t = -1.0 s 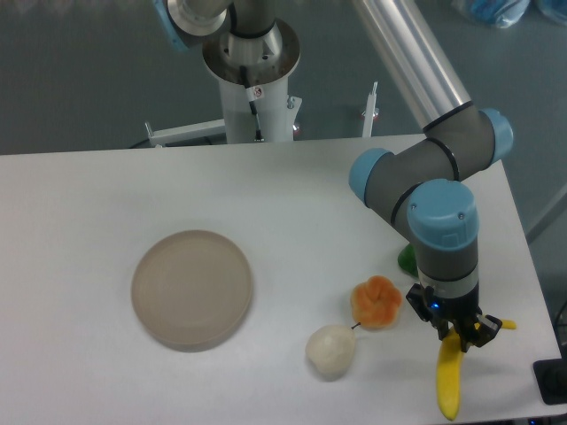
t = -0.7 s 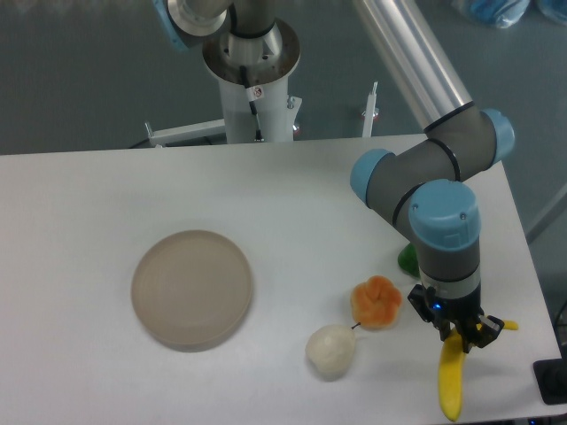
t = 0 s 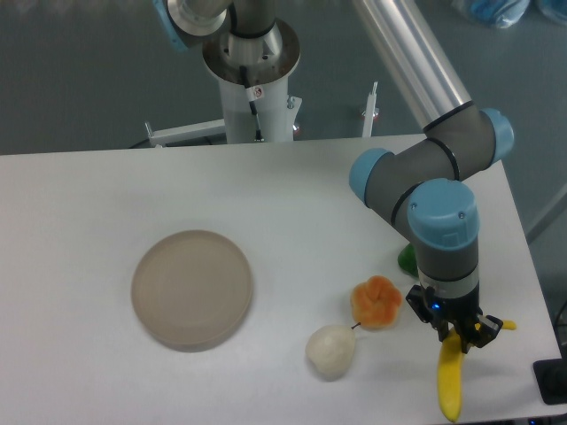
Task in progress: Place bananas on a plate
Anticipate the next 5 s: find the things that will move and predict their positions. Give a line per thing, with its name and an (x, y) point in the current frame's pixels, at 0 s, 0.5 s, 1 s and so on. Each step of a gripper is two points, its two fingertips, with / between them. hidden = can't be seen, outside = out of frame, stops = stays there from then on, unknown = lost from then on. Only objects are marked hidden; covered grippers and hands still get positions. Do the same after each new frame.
yellow banana: (458, 360) (442, 357) (370, 319) (277, 282) (226, 271) (196, 272) (189, 278) stops
black two-finger gripper: (444, 339)/(467, 350) (428, 336)/(450, 346) (357, 297)/(379, 306) (265, 267)/(285, 275) (213, 257)/(233, 266) (185, 258)/(203, 267) (179, 264)/(197, 272) (179, 266)/(197, 274) (175, 265)/(193, 274) (176, 265)/(196, 274) (175, 259)/(215, 276)

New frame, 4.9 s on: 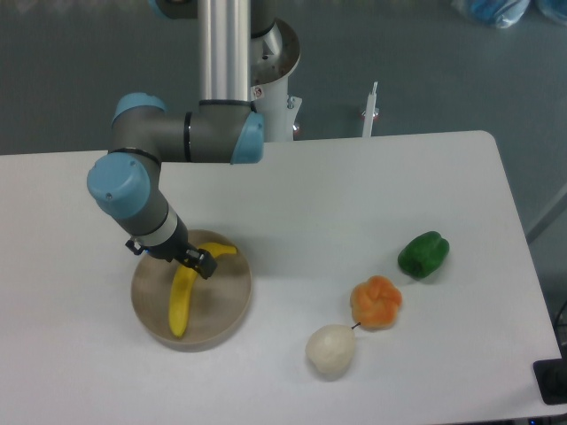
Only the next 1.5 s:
black two-finger gripper: (169, 259)/(206, 276) (197, 259)/(245, 275) (269, 267)/(321, 282) (350, 251)/(401, 276)

